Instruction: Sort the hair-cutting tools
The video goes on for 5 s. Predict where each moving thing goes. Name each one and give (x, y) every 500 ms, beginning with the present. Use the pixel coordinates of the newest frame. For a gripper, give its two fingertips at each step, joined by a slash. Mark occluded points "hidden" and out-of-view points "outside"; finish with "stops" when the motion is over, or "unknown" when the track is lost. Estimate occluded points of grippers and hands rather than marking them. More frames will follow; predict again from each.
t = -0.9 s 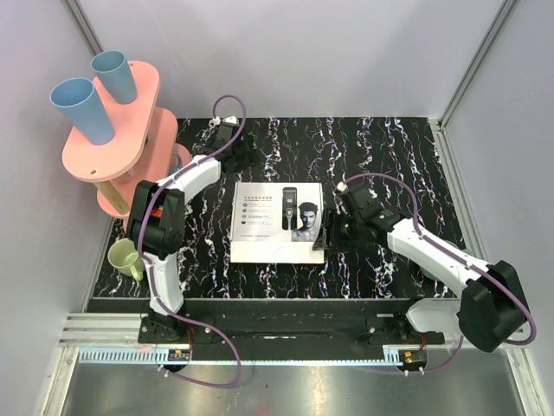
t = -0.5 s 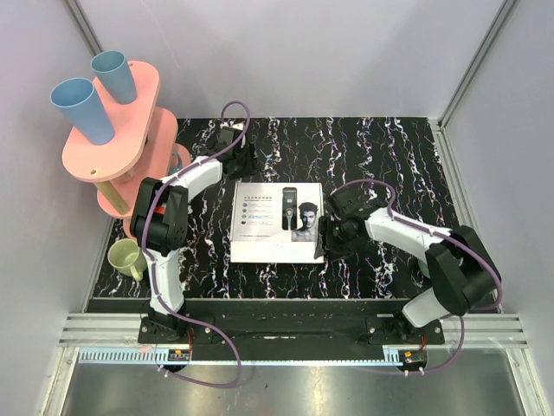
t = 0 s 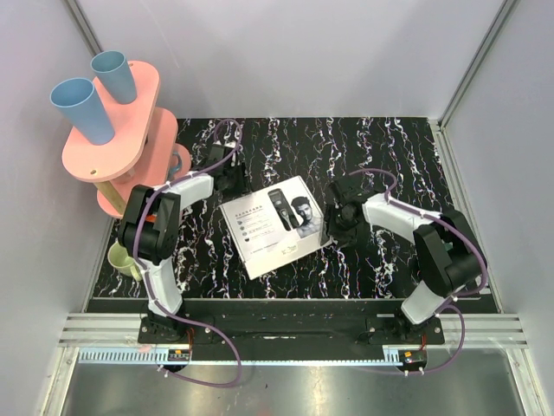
white hair clipper box: (275, 226) (280, 229) (288, 229) (288, 229) (289, 229) (289, 229) (289, 229) (291, 232) (293, 232) stops
robot's left gripper: (242, 193)/(254, 191) (239, 219)/(249, 215) (238, 222)/(248, 220) (228, 239)/(235, 236) (241, 254)/(246, 253) (247, 260)/(252, 259) (248, 260)/(253, 260) (251, 260)/(255, 260) (241, 236)/(250, 234) (251, 222)/(257, 220) (255, 225)/(261, 224)
robot's right gripper: (322, 242)/(337, 246) (321, 213)/(335, 219) (329, 189)/(344, 198) (343, 226)/(356, 233) (337, 253)/(342, 256) (329, 262)/(333, 265) (326, 263)/(330, 265) (325, 270)/(329, 272) (338, 224)/(344, 228) (333, 202)/(338, 206) (326, 203)/(329, 205)

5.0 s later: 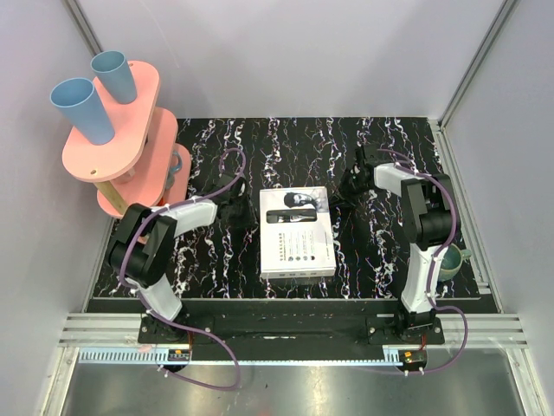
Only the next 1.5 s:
robot's left gripper: (255, 225)/(261, 224) (251, 216)/(260, 213) (218, 200)/(246, 194) (186, 206)/(215, 204)
robot's right gripper: (326, 203)/(329, 205) (338, 194)/(348, 201) (370, 178)/(398, 193) (397, 195)/(430, 203)

